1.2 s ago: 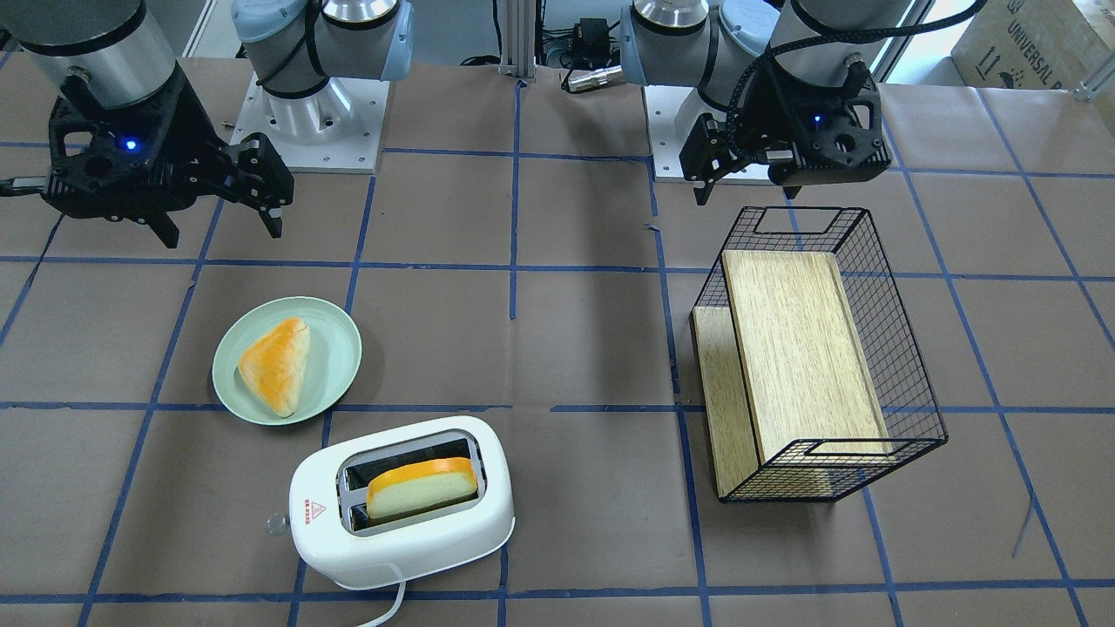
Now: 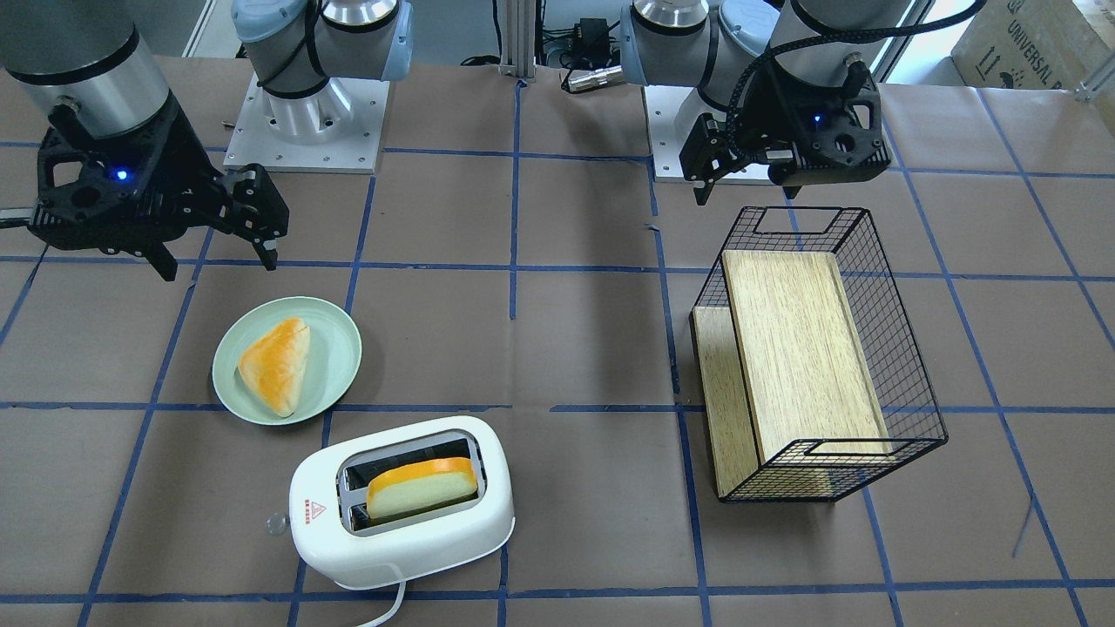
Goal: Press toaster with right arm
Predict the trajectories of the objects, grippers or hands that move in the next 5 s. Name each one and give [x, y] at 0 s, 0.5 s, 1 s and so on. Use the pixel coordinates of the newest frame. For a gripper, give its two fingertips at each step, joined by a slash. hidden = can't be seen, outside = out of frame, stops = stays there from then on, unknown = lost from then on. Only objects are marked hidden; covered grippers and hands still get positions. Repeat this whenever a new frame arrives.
left gripper: [272, 266]/[171, 277] [260, 346]/[192, 353] [248, 425]/[212, 428] [245, 490]/[235, 491] [271, 509]/[264, 512] [282, 524]/[275, 528] [281, 534]/[274, 539] [284, 536]/[277, 541] [289, 532]/[282, 537] stops

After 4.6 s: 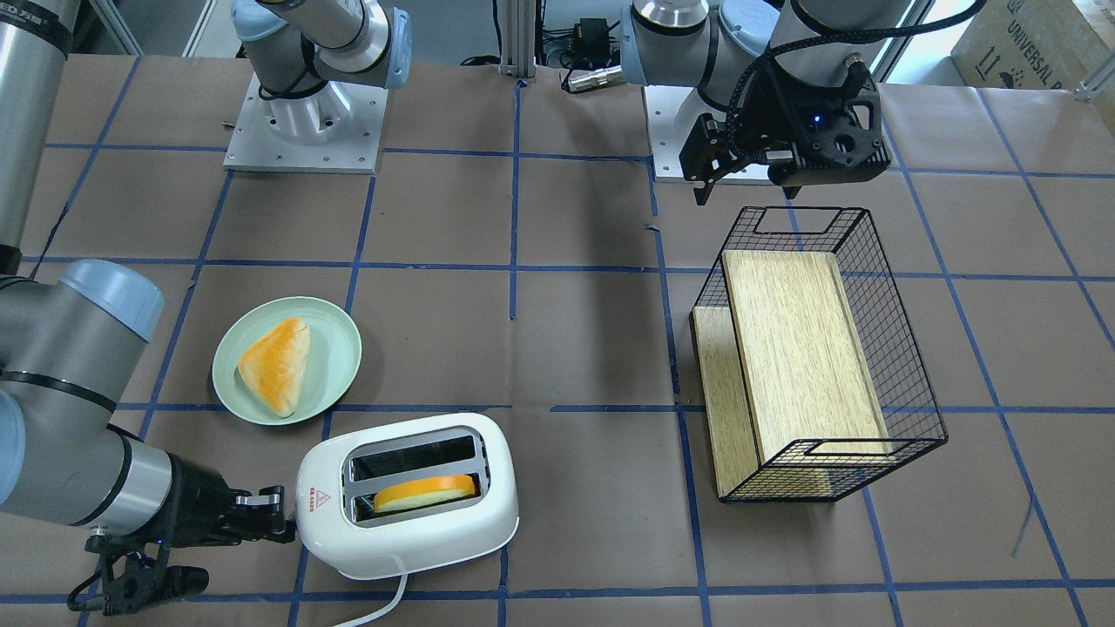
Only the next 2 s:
left gripper: [294, 528]/[287, 533] [293, 531]/[286, 536] [240, 503]/[185, 515] [231, 433]/[136, 451] [233, 387]/[117, 408]

